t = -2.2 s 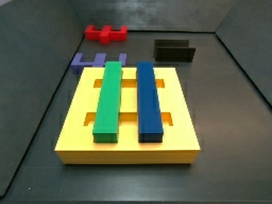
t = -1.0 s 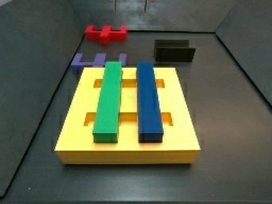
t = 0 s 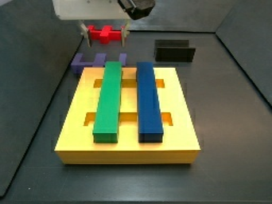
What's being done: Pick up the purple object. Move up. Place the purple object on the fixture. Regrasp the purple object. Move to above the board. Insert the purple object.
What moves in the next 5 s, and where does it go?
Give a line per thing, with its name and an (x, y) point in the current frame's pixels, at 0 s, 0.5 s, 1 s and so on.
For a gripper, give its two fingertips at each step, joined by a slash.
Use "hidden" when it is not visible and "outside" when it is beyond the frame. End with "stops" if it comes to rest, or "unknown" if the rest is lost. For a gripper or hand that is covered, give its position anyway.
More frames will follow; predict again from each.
purple three-pronged block: (99, 65) (99, 65) (99, 65) (99, 65) (99, 65) (97, 65) (96, 64) (94, 63) (94, 63) (94, 55) (96, 44)
robot gripper: (90, 46)/(123, 46) (87, 57)/(119, 57) (85, 67)/(116, 67) (85, 69)/(116, 69) (85, 72)/(115, 72) (87, 70)/(109, 70) (88, 69)/(103, 69) (86, 68)/(99, 68) (87, 68)/(99, 68) (86, 61)/(99, 62) (88, 51)/(102, 52)

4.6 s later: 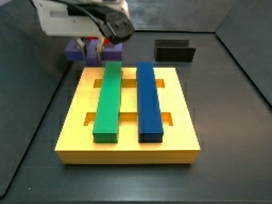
purple three-pronged block: (94, 52) (97, 43) (111, 30) (125, 21) (136, 17) (148, 15) (162, 17) (173, 23) (177, 30) (178, 38) (177, 42)
robot gripper: (85, 58)/(99, 59) (89, 49)/(103, 50) (103, 33)/(118, 34) (118, 20)/(133, 21) (130, 12)/(145, 14) (142, 9)/(157, 10) (156, 11)/(171, 11) (167, 17)/(182, 16) (172, 25)/(186, 25) (174, 34)/(187, 33) (171, 38)/(185, 37)

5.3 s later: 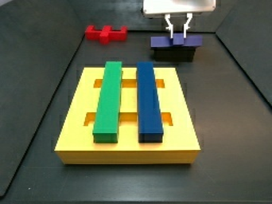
robot gripper: (172, 38)/(185, 38) (163, 39)/(193, 38) (166, 28)/(197, 27) (165, 27)/(194, 28) (164, 27)/(192, 29) (164, 27)/(193, 29) (165, 27)/(195, 29) (167, 30)/(196, 32) (168, 33)/(197, 34) (166, 42)/(194, 40) (166, 45)/(194, 42)

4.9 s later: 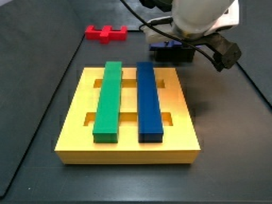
purple three-pronged block: (176, 43) (176, 43) (176, 43) (178, 43) (180, 40) (180, 39) (181, 40) (188, 8) hidden hidden hidden
robot gripper: (166, 45)/(194, 42) (166, 46)/(194, 42) (166, 44)/(194, 43) (173, 43)/(188, 42) (175, 40)/(187, 39) (175, 39)/(187, 38) (176, 40)/(188, 39) (183, 4)/(198, 3) outside outside outside

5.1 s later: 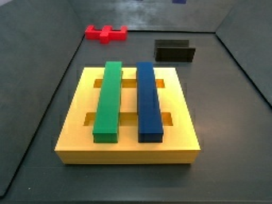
purple three-pronged block: hidden hidden (139, 37) (137, 51) (134, 67) (131, 83) (132, 84) (133, 80) (136, 75) (139, 70) (143, 64)
robot gripper: outside outside (123, 13)/(157, 13) (121, 29)/(154, 29) (120, 49)/(150, 49) (118, 68)/(146, 69) (118, 69)/(147, 70) (119, 66)/(148, 66) (121, 61)/(151, 61) (125, 54)/(155, 55) (128, 48)/(158, 48)

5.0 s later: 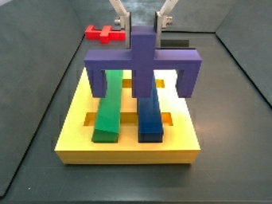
purple three-pronged block: (143, 64) (140, 72) (131, 74) (128, 76) (131, 77) (130, 78) (128, 82) (128, 88) (128, 92) (126, 98) (126, 98)
robot gripper: (128, 48)/(158, 48) (127, 57)/(155, 57) (117, 59)/(144, 59) (114, 62)/(142, 61) (117, 63)/(144, 63) (115, 65)/(143, 64) (114, 70)/(141, 68) (114, 77)/(141, 76) (114, 81)/(141, 80) (113, 86)/(139, 86) (113, 86)/(139, 86)

